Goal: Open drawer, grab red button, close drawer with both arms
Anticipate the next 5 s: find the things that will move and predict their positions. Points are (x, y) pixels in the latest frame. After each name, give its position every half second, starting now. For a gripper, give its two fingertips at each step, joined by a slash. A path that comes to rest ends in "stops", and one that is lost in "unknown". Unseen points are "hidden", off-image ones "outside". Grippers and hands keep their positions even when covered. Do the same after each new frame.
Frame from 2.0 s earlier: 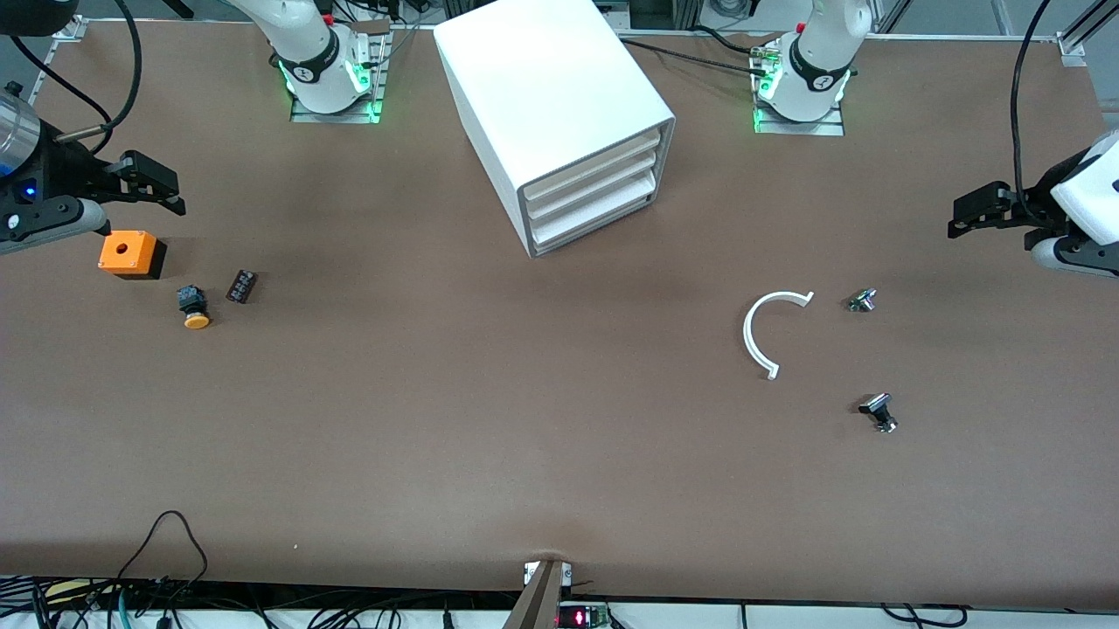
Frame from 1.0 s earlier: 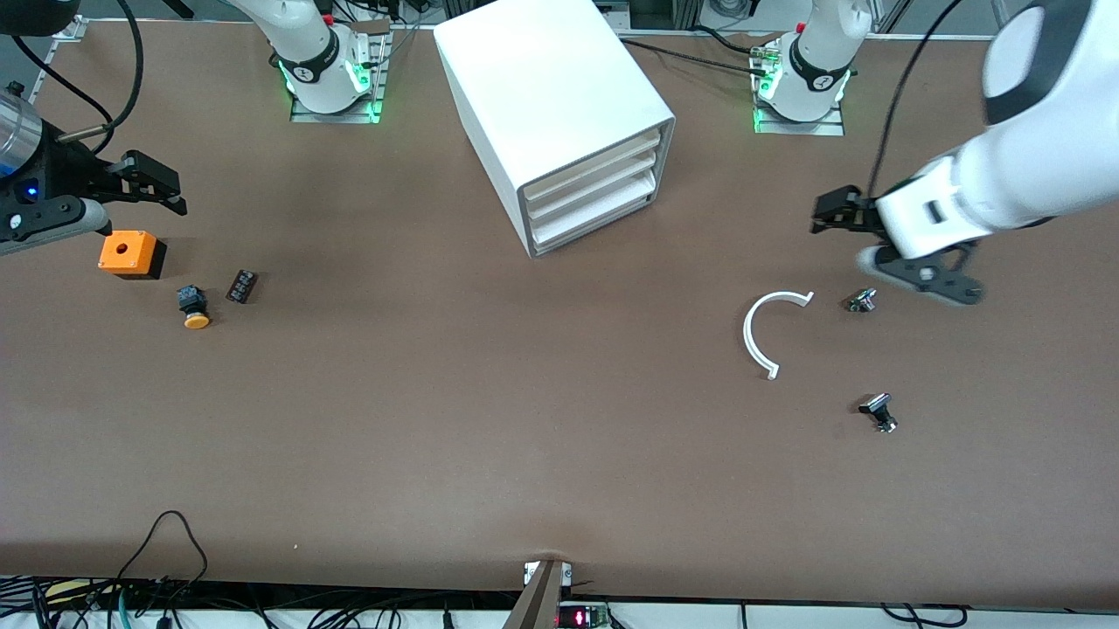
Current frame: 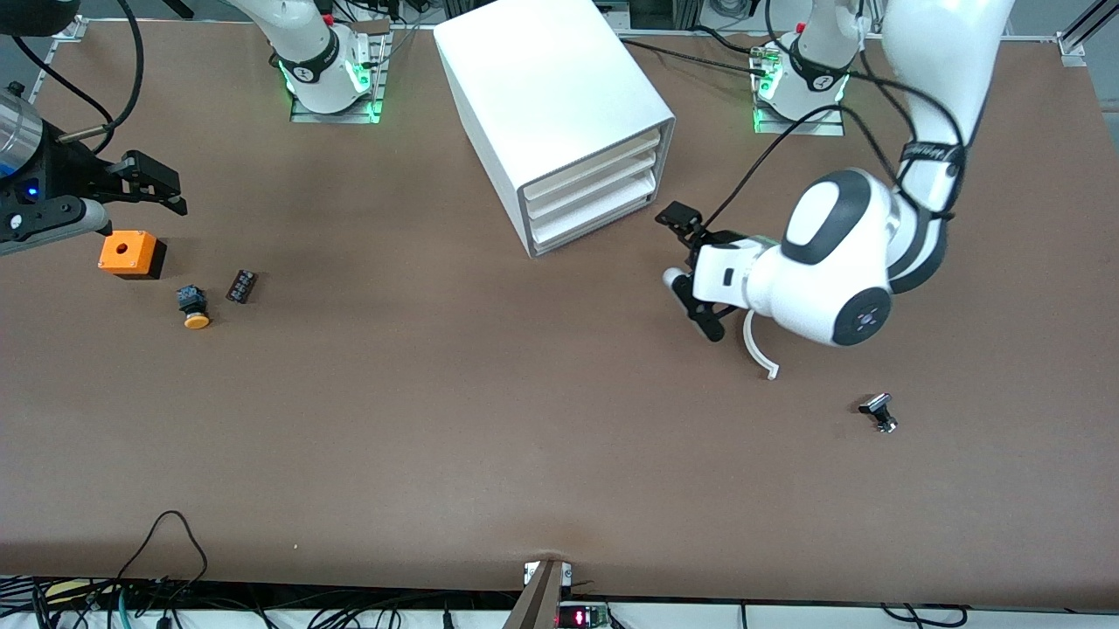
white drawer: (568, 129) (568, 129) (568, 129) (568, 129) (568, 129) (568, 129) (568, 129) (568, 129) (569, 131) (574, 144) (587, 170)
robot's left gripper: (659, 217)/(686, 257) (634, 220)/(651, 258) (609, 218)/(624, 254) (590, 204)/(603, 239) (583, 189)/(592, 224) (585, 183)/(593, 218) (584, 174)/(590, 209) (579, 177)/(582, 193) (580, 188)/(581, 193) (587, 203)/(589, 208) (602, 230)/(604, 235)
robot's right gripper: (113, 228)/(182, 210) (113, 228)/(182, 210) (113, 228)/(181, 210) (112, 228)/(181, 210) (112, 228)/(181, 210) (105, 229)/(174, 212) (108, 234)/(177, 217) (112, 239)/(180, 222) (114, 242)/(181, 225) (117, 258)/(183, 243) (137, 261)/(201, 243)

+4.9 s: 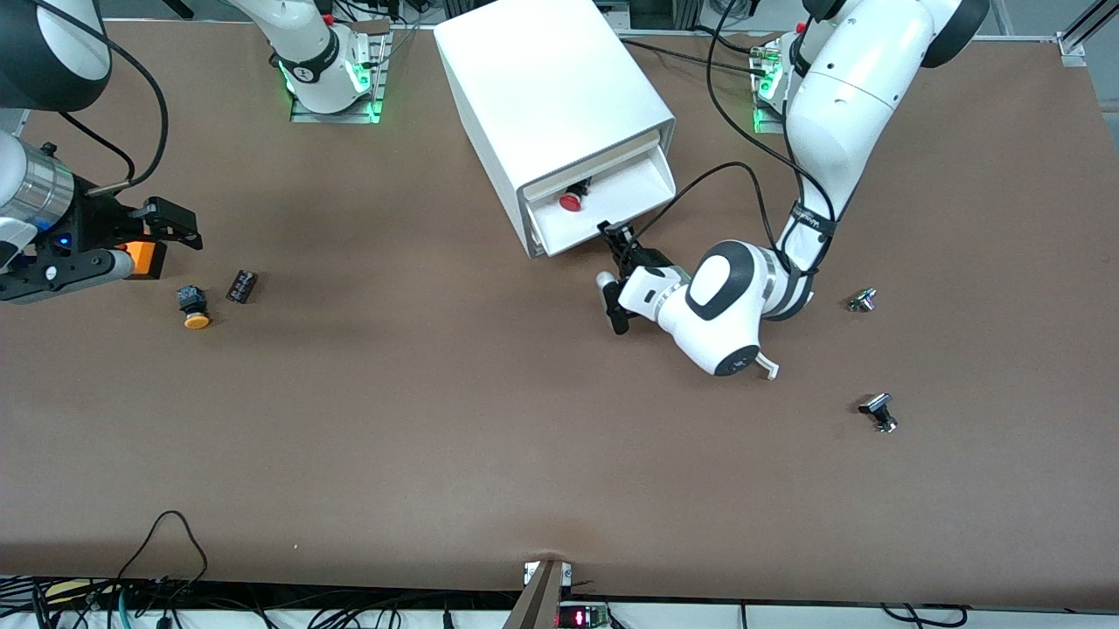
white drawer: (584, 164) (599, 191) (609, 210) (613, 219) (617, 228) stops
red push button: (575, 192) (591, 216) (602, 233) (607, 242) (612, 250) (614, 253) (614, 253) (614, 253) (611, 256) (608, 259) (555, 264)
robot's left gripper: (600, 225)/(601, 231) (612, 253)/(614, 258) (633, 281)/(635, 286) (638, 296)/(640, 301) (650, 301)/(664, 326) (707, 297)/(736, 336) (824, 313)/(871, 341) (900, 320)/(963, 332) (932, 322)/(996, 329) (946, 317)/(1011, 321) (945, 309)/(1010, 310)
robot's right gripper: (132, 261)/(197, 244) (161, 264)/(224, 245) (203, 276)/(261, 254) (253, 276)/(312, 259) (339, 267)/(398, 258) (449, 257)/(507, 261) (559, 233)/(613, 245) (590, 235)/(639, 248) (593, 249)/(632, 260) (602, 258)/(623, 264) (537, 267)/(561, 270)

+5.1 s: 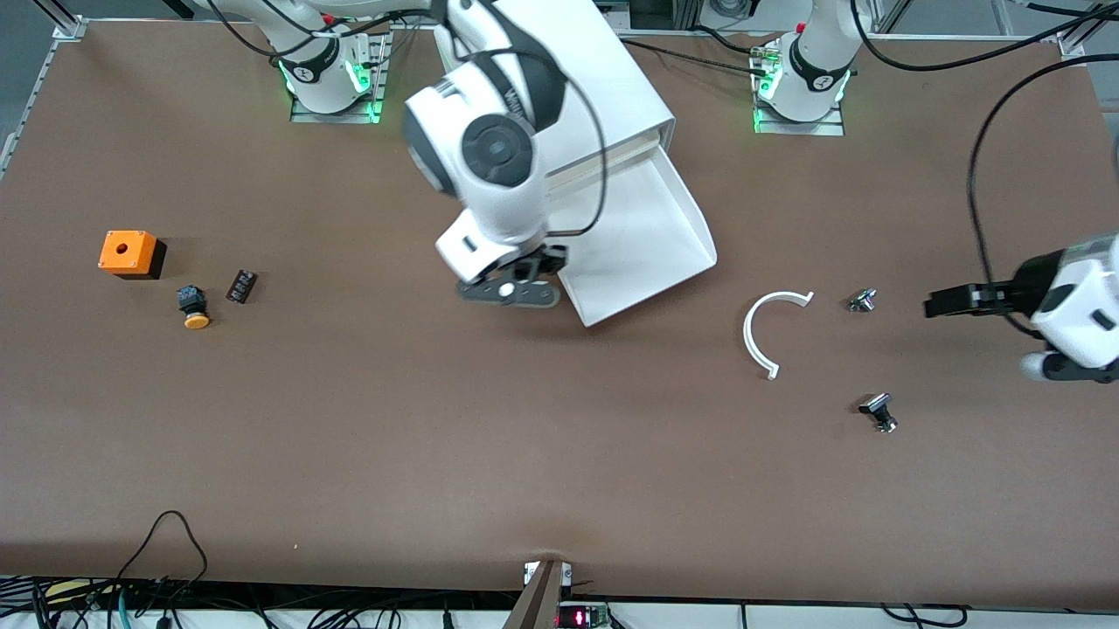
white drawer: (619, 231) (619, 231) (619, 231) (619, 231) (619, 231) (616, 224) (605, 200) (588, 169) (574, 144) (568, 131) (568, 130)
red push button: (540, 266) (402, 270) (303, 256) (274, 254) stops
robot's left gripper: (927, 310)/(992, 308) (799, 334)/(854, 318) (711, 342)/(760, 320) (671, 338)/(716, 316) (644, 324)/(687, 305) (630, 311)/(673, 293) (621, 281)/(664, 263) (601, 250)/(644, 234) (590, 235)/(634, 220) (583, 220)/(627, 206) (584, 222)/(628, 207)
robot's right gripper: (509, 273)/(534, 275) (371, 283)/(395, 281) (292, 264)/(313, 260) (260, 258)/(280, 252) (256, 259)/(277, 254) (243, 266)/(287, 255) (217, 275)/(266, 258) (166, 259)/(224, 233) (162, 254)/(222, 226) (135, 227)/(197, 197) (127, 218)/(191, 189)

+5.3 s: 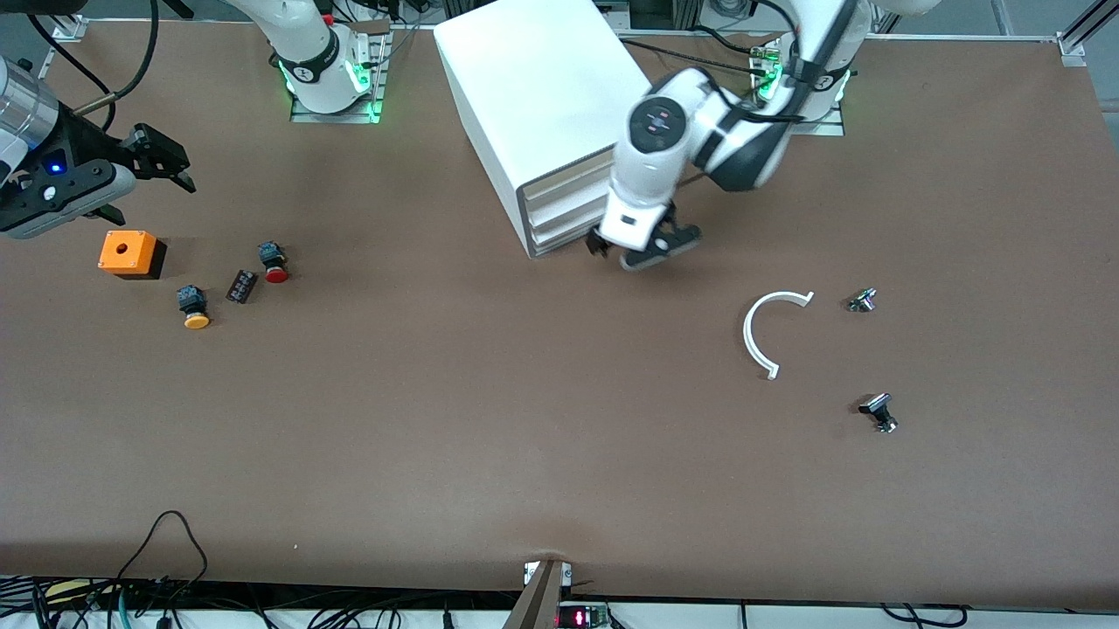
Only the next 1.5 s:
robot's left gripper: (603, 253)/(647, 234) (707, 316)/(750, 286) (834, 314)/(887, 289) (900, 269)/(964, 258)

